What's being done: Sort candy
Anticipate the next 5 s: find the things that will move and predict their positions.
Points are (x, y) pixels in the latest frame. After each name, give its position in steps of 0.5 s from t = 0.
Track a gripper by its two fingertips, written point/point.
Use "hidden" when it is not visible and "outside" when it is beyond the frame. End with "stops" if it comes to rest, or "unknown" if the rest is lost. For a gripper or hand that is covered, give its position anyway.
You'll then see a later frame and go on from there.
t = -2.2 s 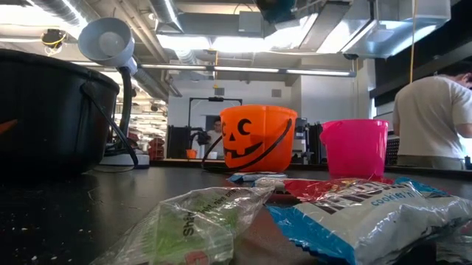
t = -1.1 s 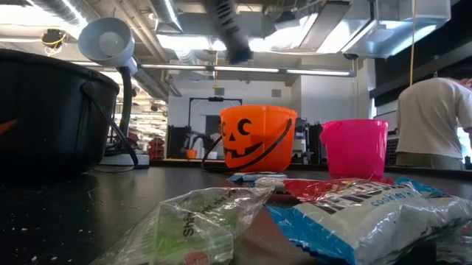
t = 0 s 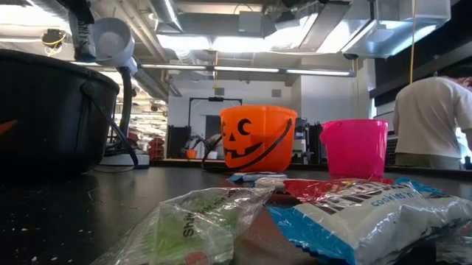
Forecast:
white and blue Hershey's candy bar: (83, 37) (81, 50) hidden hidden hidden hidden hidden hidden hidden hidden hidden
right gripper: outside outside (383, 46)/(420, 24) outside outside outside outside outside outside outside (355, 74)/(358, 77)

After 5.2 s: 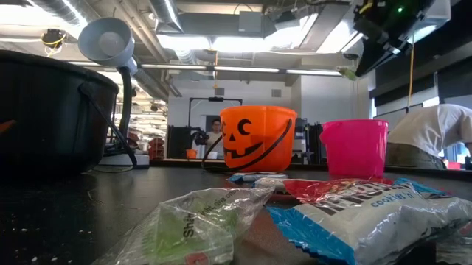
right gripper: (355, 74)/(358, 77) (353, 75)/(359, 82) (382, 38)/(386, 55) outside outside outside outside outside (417, 18)/(428, 22) (365, 18)/(374, 19) (330, 17)/(338, 17)

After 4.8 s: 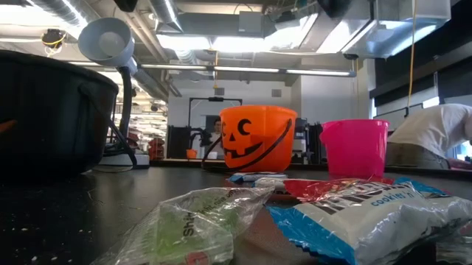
left gripper: (125, 11)/(133, 11) outside outside (202, 13)/(211, 13) outside outside (72, 22)/(80, 22) (31, 55)/(41, 55) outside outside outside
right gripper: (330, 17)/(338, 17) outside outside outside outside outside outside outside outside outside (371, 20)/(375, 20)

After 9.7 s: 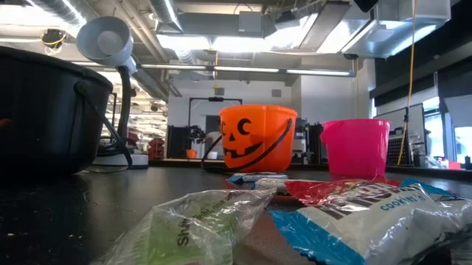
right gripper: (363, 12)/(367, 12) (365, 13)/(369, 13) (365, 13)/(369, 13) (363, 17)/(368, 17) (363, 19)/(367, 19) (363, 19)/(367, 19) (363, 20)/(368, 20) stops

